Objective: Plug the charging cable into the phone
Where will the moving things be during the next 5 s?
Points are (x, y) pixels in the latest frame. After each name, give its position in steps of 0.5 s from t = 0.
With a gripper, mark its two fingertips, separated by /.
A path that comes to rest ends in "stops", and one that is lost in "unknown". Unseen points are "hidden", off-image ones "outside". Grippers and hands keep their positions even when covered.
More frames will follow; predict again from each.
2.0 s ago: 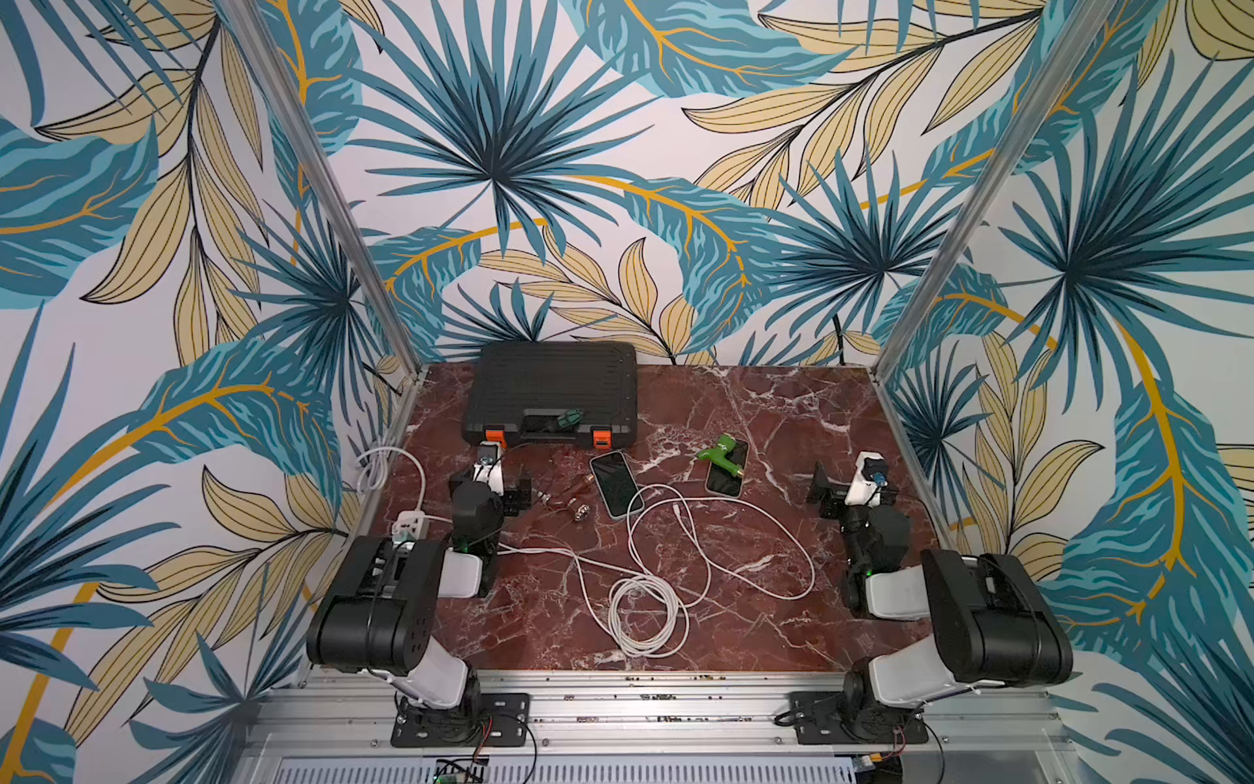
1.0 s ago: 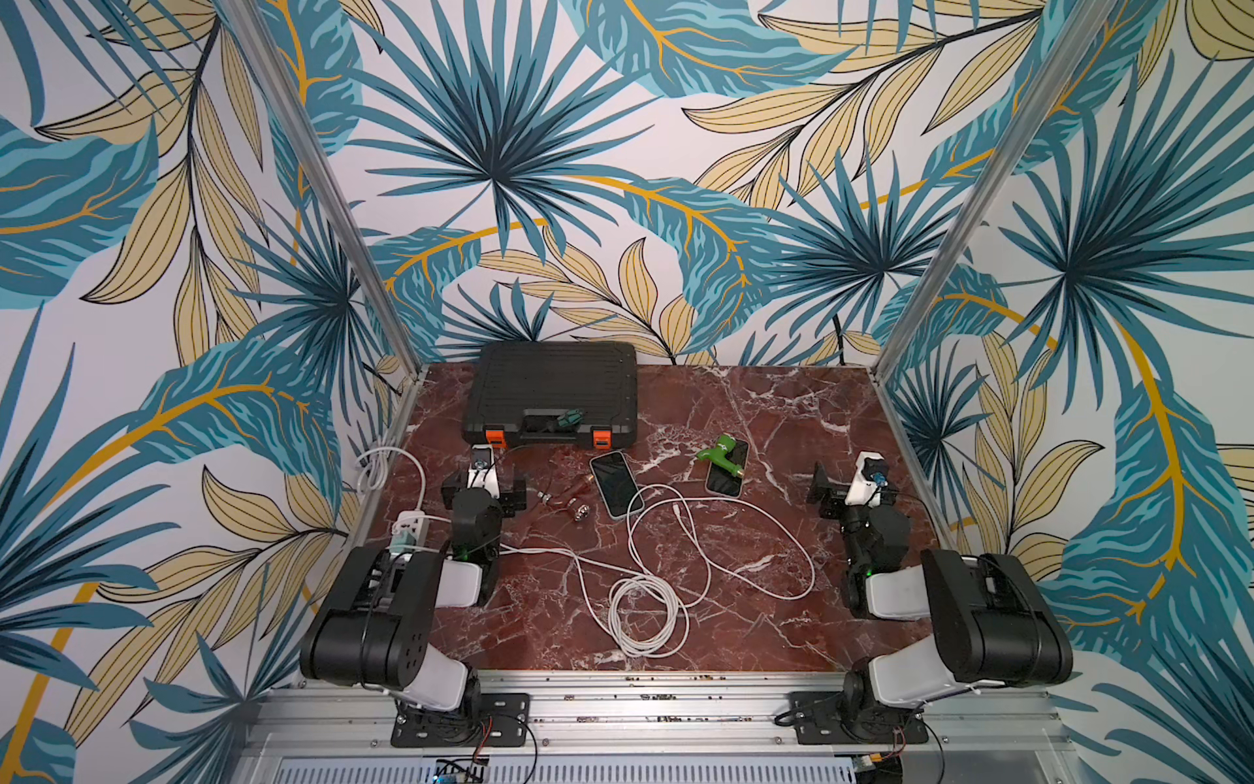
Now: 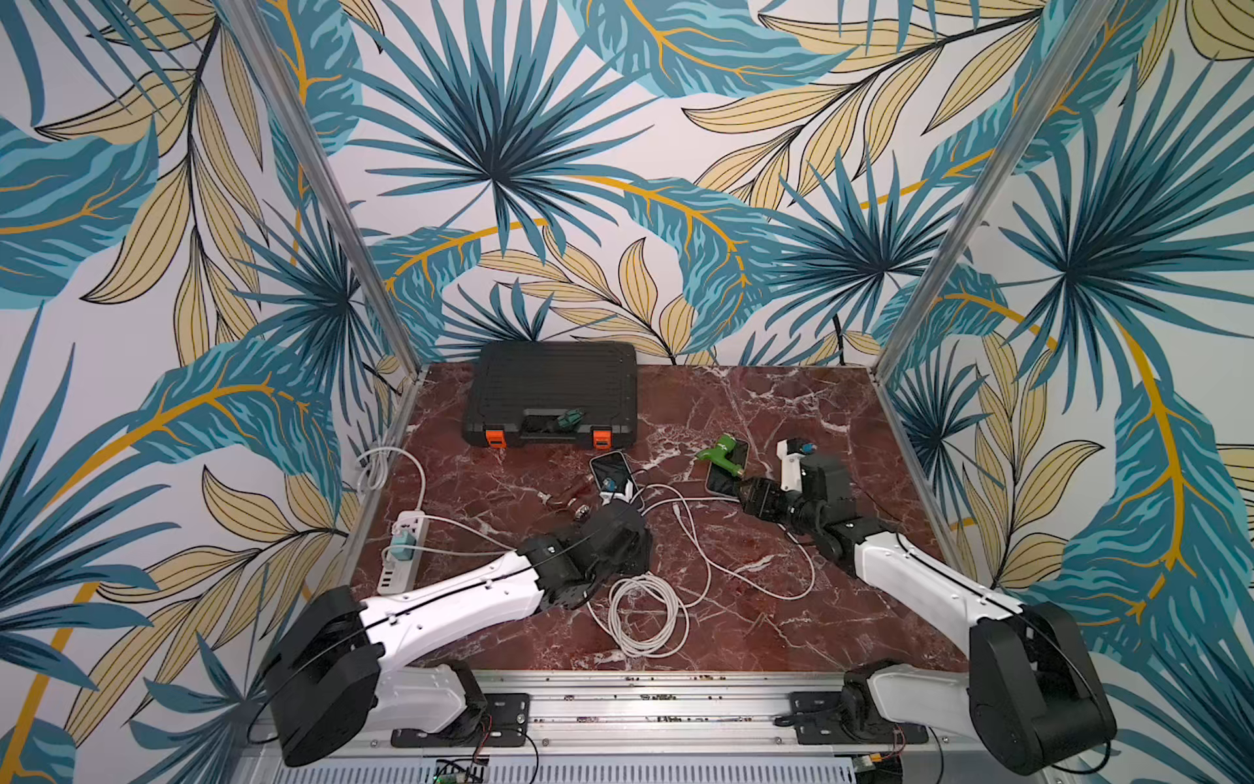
left gripper: (631, 553)/(649, 543) (628, 570)/(646, 564) (621, 577)/(640, 572) (617, 576)/(636, 566) (622, 570)/(638, 551) (627, 565)/(641, 536) (629, 566)/(643, 535) (623, 570)/(633, 545) (621, 572)/(631, 547) (621, 572)/(631, 547) (641, 563)/(652, 533)
right gripper: (743, 506)/(750, 482) (703, 535)/(708, 513) (683, 536)/(685, 514) (677, 523)/(676, 499) (673, 516)/(672, 492) (670, 510)/(668, 485) (665, 522)/(661, 499) (662, 521)/(658, 504) (664, 523)/(662, 510) (668, 523)/(666, 515) (680, 508)/(678, 500)

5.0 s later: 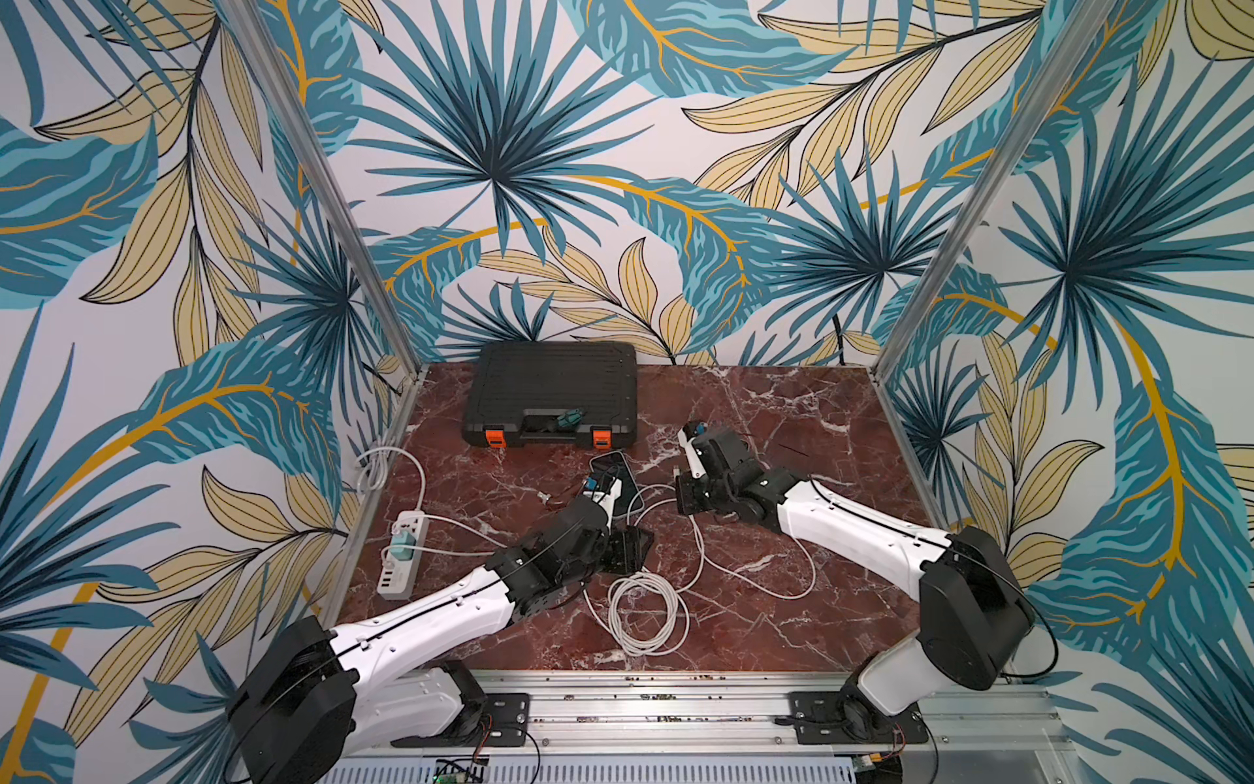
left gripper: (641, 563)/(652, 533) (664, 555)/(680, 529) (680, 539)/(692, 515) (682, 531)/(692, 510) (682, 525)/(692, 508) (698, 519)/(698, 512) (705, 527)/(705, 521) stops
right gripper: (680, 508)/(678, 500) (690, 494)/(688, 486) (684, 498)/(684, 490) (686, 502)/(686, 494) (690, 502)/(690, 494) (699, 519)/(702, 502) (703, 525)/(715, 500) (705, 522)/(712, 500) (705, 515)/(711, 498) stops

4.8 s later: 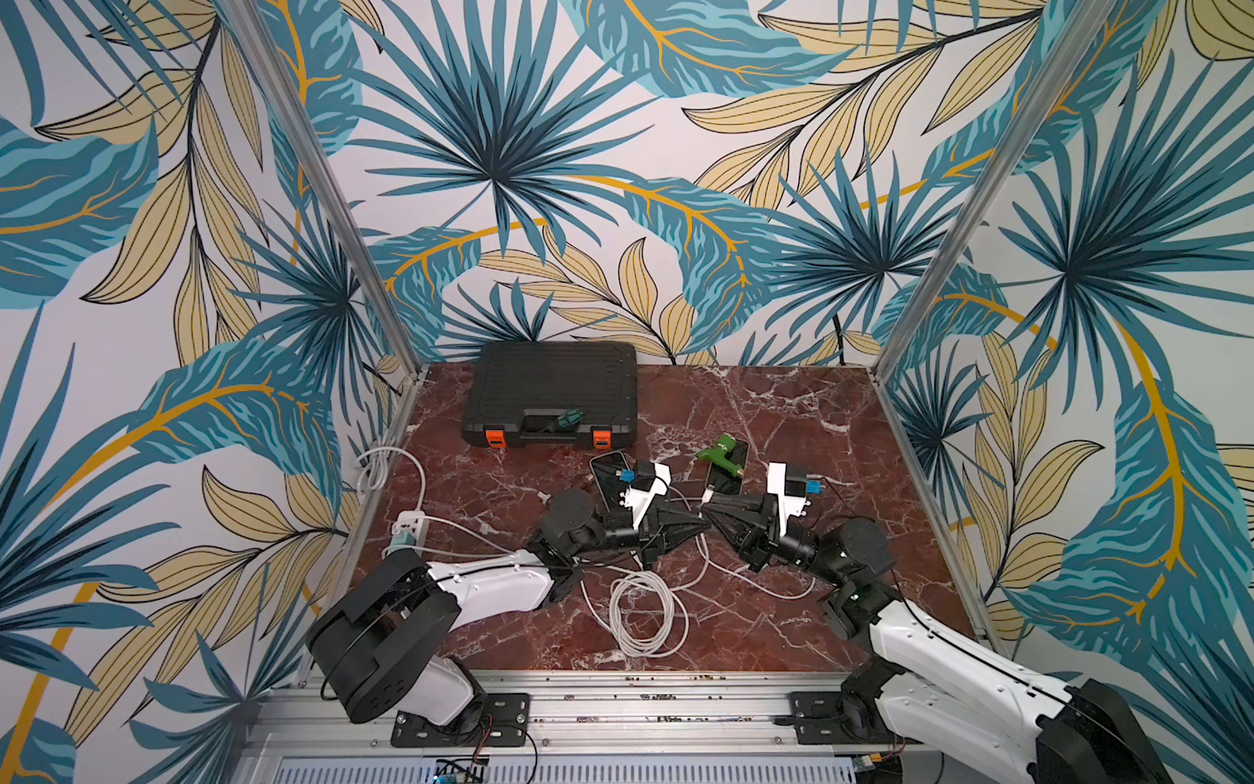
green plastic tool: (719, 455) (719, 455) (719, 455) (719, 455) (719, 455) (719, 455) (720, 455) (721, 455) (722, 455) (723, 455) (734, 432)
left gripper: (709, 525)/(709, 519) (709, 525)/(709, 519) (709, 525)/(709, 519) (711, 525)/(711, 518) (706, 532)/(690, 496) (683, 494)/(689, 465) (686, 485)/(698, 456) (694, 482)/(708, 451) stops
right gripper: (703, 510)/(709, 498) (703, 508)/(708, 498) (703, 506)/(707, 498) (703, 504)/(707, 498) (715, 494)/(719, 488) (751, 499)/(755, 493) (755, 504)/(759, 498) (753, 509)/(757, 503) stops

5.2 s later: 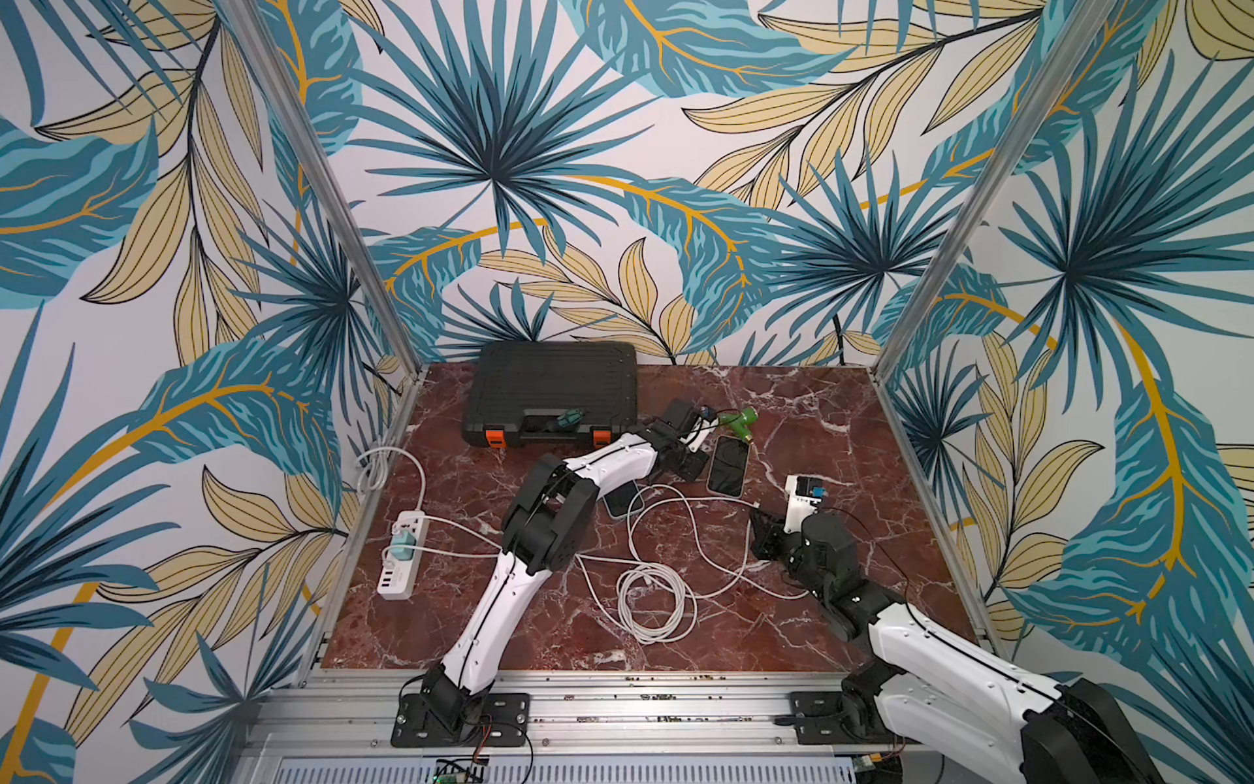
black smartphone: (727, 466) (727, 466) (727, 466) (727, 466) (729, 466) (732, 468) (729, 466) (696, 451) (698, 488) (686, 519) (686, 519)
left gripper: (696, 478)/(711, 449) (688, 475)/(702, 449) (706, 468)/(737, 462) (711, 478)/(746, 481) (716, 478)/(756, 479) (719, 483)/(755, 486) (715, 482)/(750, 486) (676, 466)/(707, 470) (680, 498)/(713, 504) (669, 527)/(701, 535) (675, 523)/(710, 532)

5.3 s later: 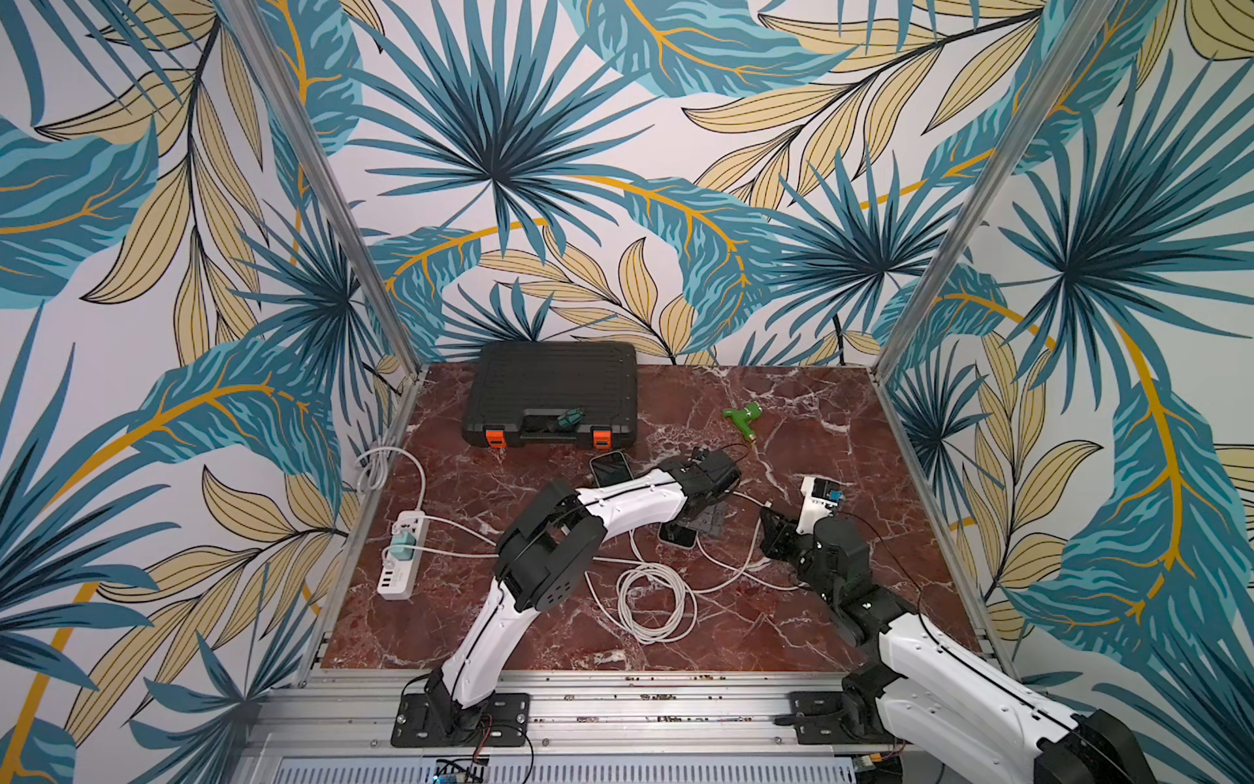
black smartphone: (686, 519) (686, 517) (697, 468) (686, 417) (687, 425) (689, 431) (692, 437) stops
left gripper: (678, 521)/(715, 531) (676, 517)/(711, 527) (682, 474)/(719, 481) (664, 429)/(709, 431) (667, 434)/(712, 436) (669, 439)/(714, 441) stops
right gripper: (760, 514)/(764, 508) (762, 512)/(766, 506) (747, 512)/(751, 506) (715, 521)/(719, 515) (700, 509)/(703, 503) (690, 502)/(692, 496) stops

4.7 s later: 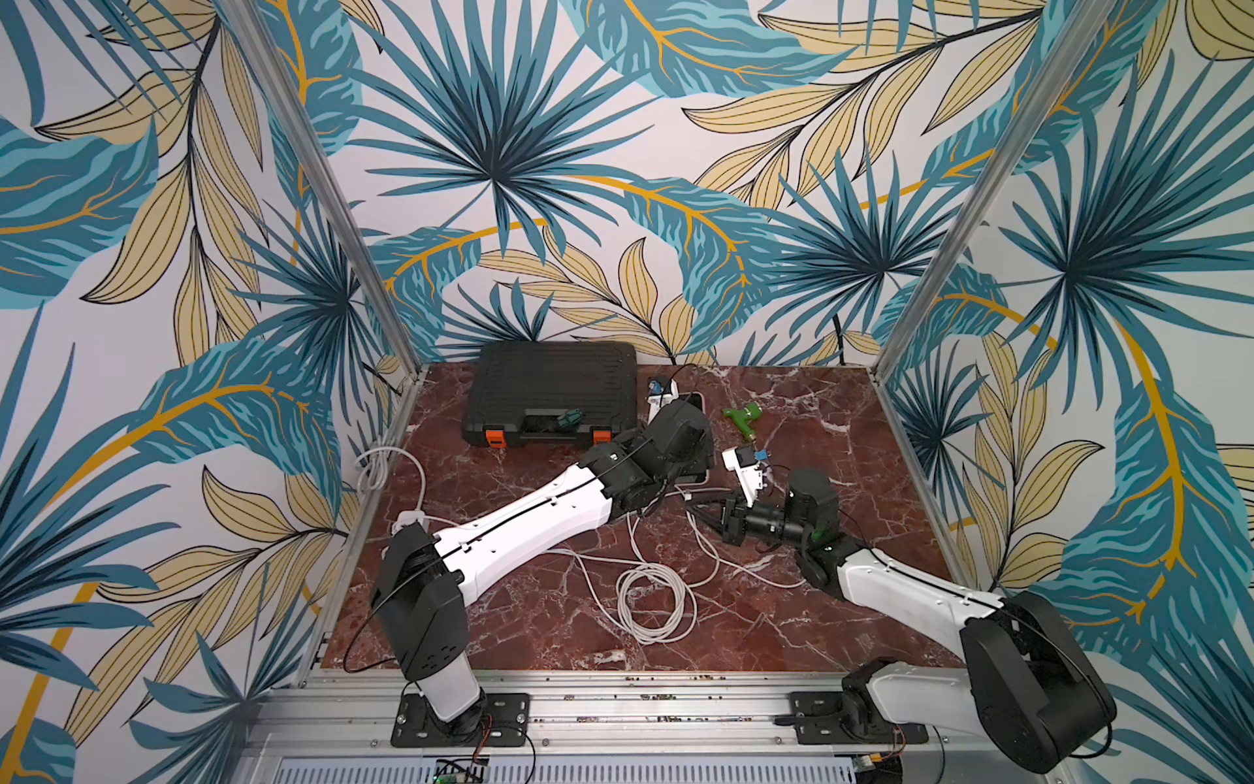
black smartphone: (690, 439) (690, 442) (690, 443) (688, 445) (686, 449) (686, 454) (684, 457) (690, 458) (706, 460) (747, 498) (741, 517)
left gripper: (668, 445)/(713, 447) (668, 447)/(713, 449) (668, 449)/(713, 451) (666, 451)/(711, 453) (664, 457)/(707, 459) (664, 464)/(707, 466) (662, 468)/(706, 470) (670, 468)/(711, 471) (688, 467)/(724, 472) (730, 508)/(769, 510) (721, 529)/(762, 533)
right gripper: (688, 504)/(690, 498) (687, 506)/(689, 500) (686, 506)/(688, 500) (686, 506)/(688, 500) (686, 510)/(688, 504) (684, 513)/(686, 507) (682, 514)/(684, 508) (700, 512)/(700, 503) (744, 510)/(742, 491) (780, 532)/(779, 507) (780, 537)/(788, 517)

